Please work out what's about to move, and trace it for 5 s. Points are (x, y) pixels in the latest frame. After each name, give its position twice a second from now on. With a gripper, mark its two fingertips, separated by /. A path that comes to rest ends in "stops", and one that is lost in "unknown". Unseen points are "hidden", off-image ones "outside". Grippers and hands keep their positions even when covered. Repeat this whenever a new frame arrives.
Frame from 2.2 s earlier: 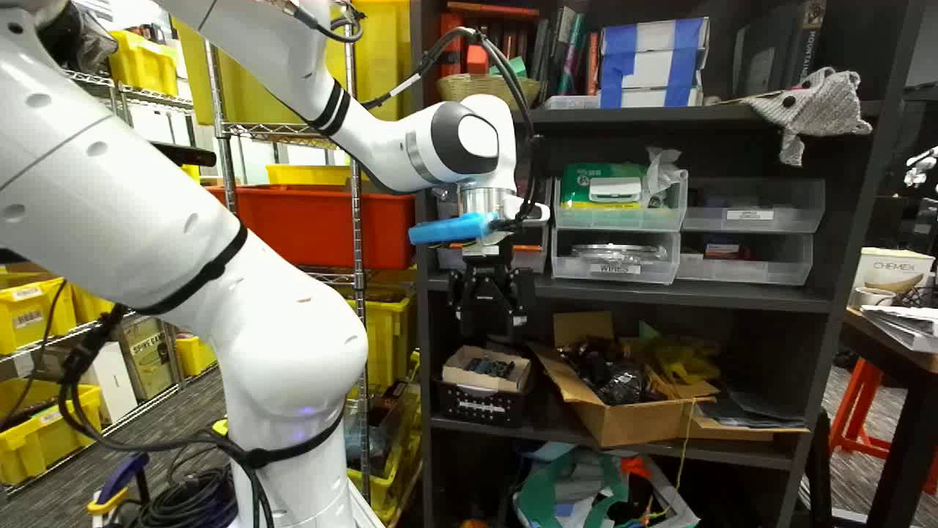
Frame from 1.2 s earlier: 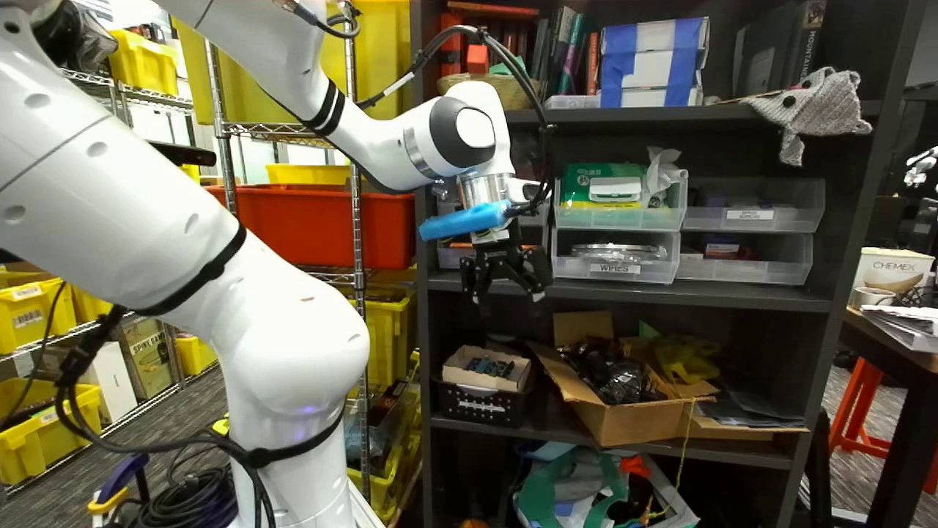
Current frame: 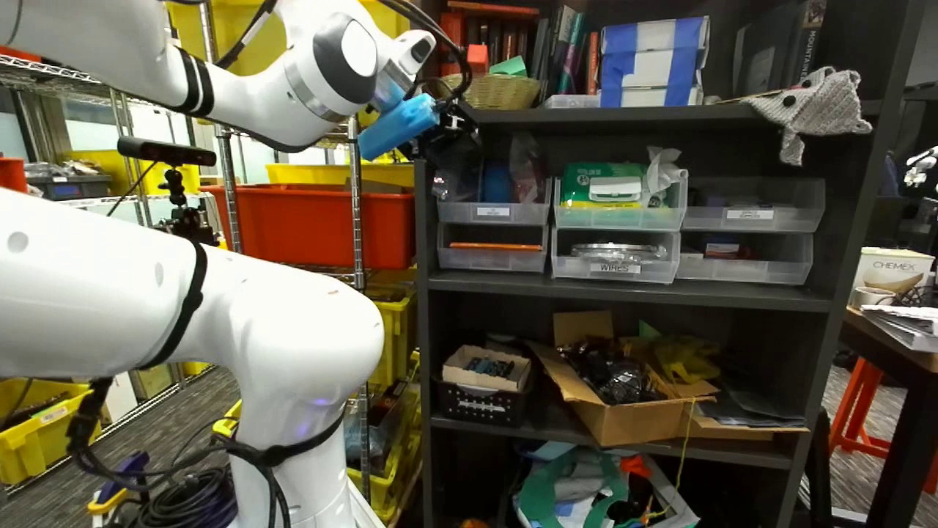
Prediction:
gripper: (481, 150)/(443, 168) (465, 116)/(429, 138) (463, 75)/(427, 97) (447, 22)/(409, 42) (448, 12)/(412, 33) (467, 15)/(434, 39) (466, 7)/(434, 33) (476, 28)/(445, 47) (477, 17)/(446, 27) (488, 39)/(457, 39) (495, 60)/(463, 56)

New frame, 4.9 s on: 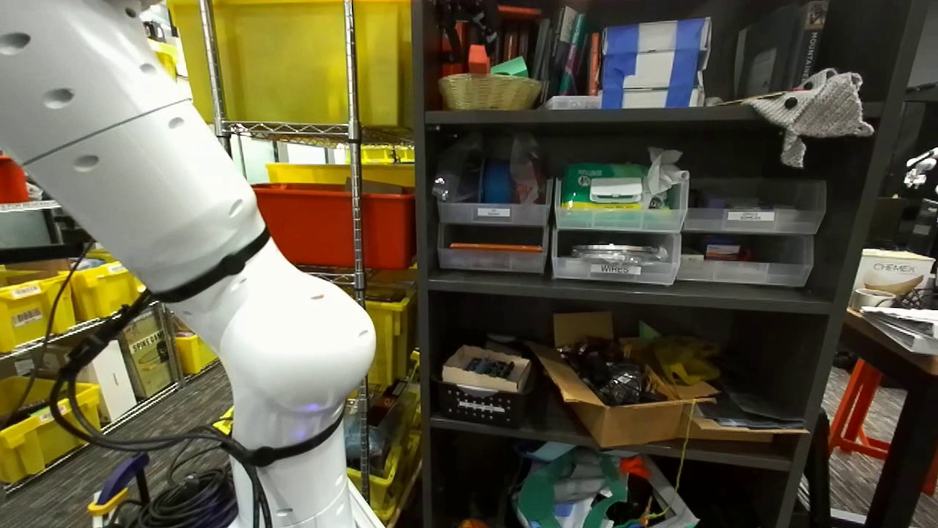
red arch block: (478, 62) (478, 62) (478, 62) (478, 62) (478, 62) (478, 61) (487, 45) (514, 18) (547, 12) (559, 36) (569, 55)
gripper: (493, 56)/(461, 53) (497, 62)/(463, 57) (494, 58)/(459, 55) (492, 62)/(456, 59) (494, 66)/(464, 64) (488, 69)/(472, 68) (489, 51)/(473, 50) (520, 21)/(505, 21) (557, 14)/(543, 15) (566, 42)/(551, 42) (577, 58)/(562, 60)

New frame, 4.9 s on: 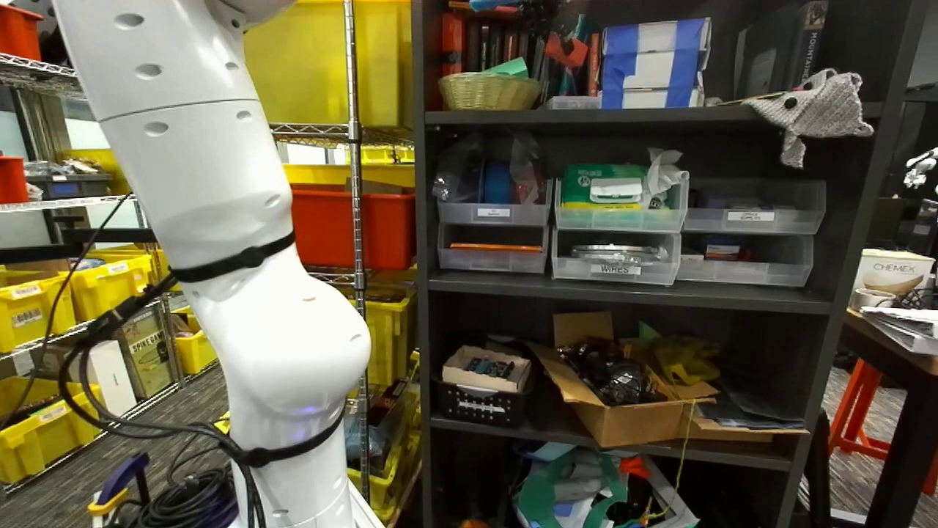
red arch block: (566, 50) (577, 70) (580, 80) (579, 85) stops
gripper: (573, 54)/(558, 55) (585, 72)/(571, 75) (585, 83)/(571, 86) (587, 83)/(569, 87) (592, 72)/(561, 78) (584, 24)/(553, 32) (554, 15)/(521, 22) (530, 28)/(495, 33) (526, 41)/(488, 46) (535, 53)/(495, 66) (535, 55)/(495, 68)

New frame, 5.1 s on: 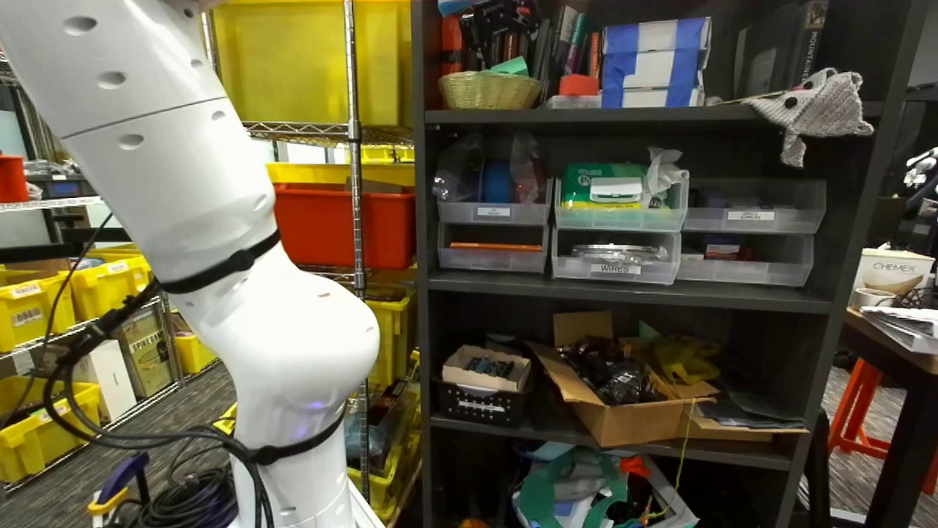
green arch block: (501, 76) (501, 76) (501, 76) (501, 76) (501, 76) (501, 76) (497, 76) (492, 75) (492, 68) (498, 48) (504, 29)
gripper: (535, 56)/(494, 69) (531, 59)/(492, 75) (533, 57)/(494, 75) (537, 59)/(499, 78) (537, 63)/(499, 82) (532, 63)/(495, 82) (525, 73)/(501, 85) (522, 77)/(505, 85) (522, 67)/(505, 76) (521, 50)/(505, 60) (534, 25)/(516, 35)

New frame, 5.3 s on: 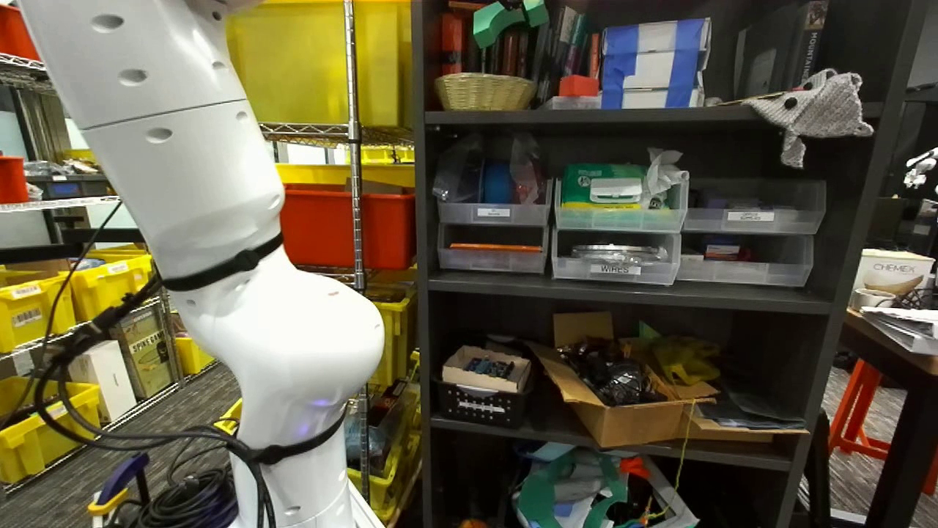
green arch block: (509, 16) (527, 11) (546, 5) (566, 2) (587, 2) (609, 3) (623, 8) (626, 21) (636, 26) (649, 42) (652, 58)
gripper: (550, 8)/(531, 19) outside/(556, 2) outside outside outside/(633, 2) outside (669, 3)/(645, 16) (667, 18)/(643, 29) (680, 19)/(656, 32) (696, 40)/(672, 52) (704, 49)/(680, 61)

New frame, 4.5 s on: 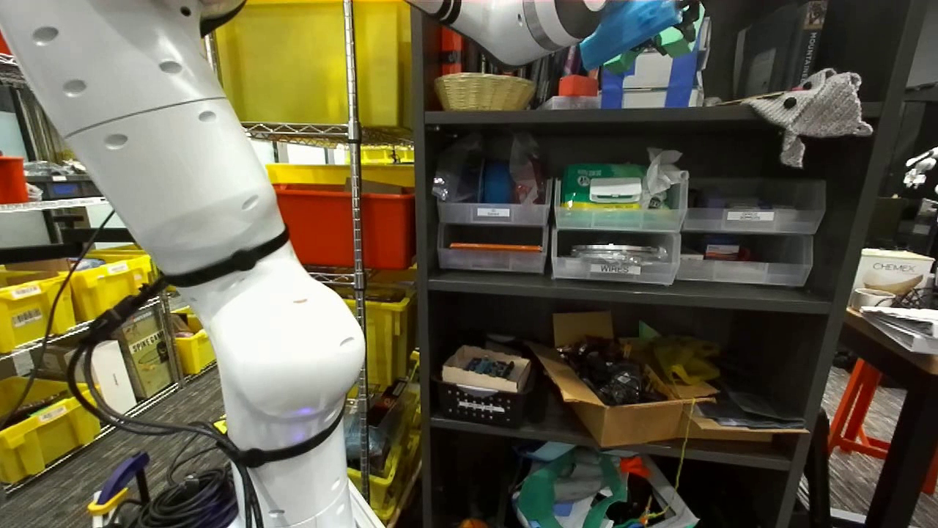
green arch block: (649, 41) (652, 57) (655, 73) (654, 83) stops
gripper: (696, 38)/(671, 51) (704, 49)/(680, 61) (701, 58)/(678, 71) (693, 72)/(671, 85) (695, 70)/(673, 83) (696, 70)/(674, 83) (696, 72)/(674, 84) (702, 76)/(665, 97) (707, 71)/(658, 98) (707, 66)/(658, 94) (693, 50)/(644, 79)

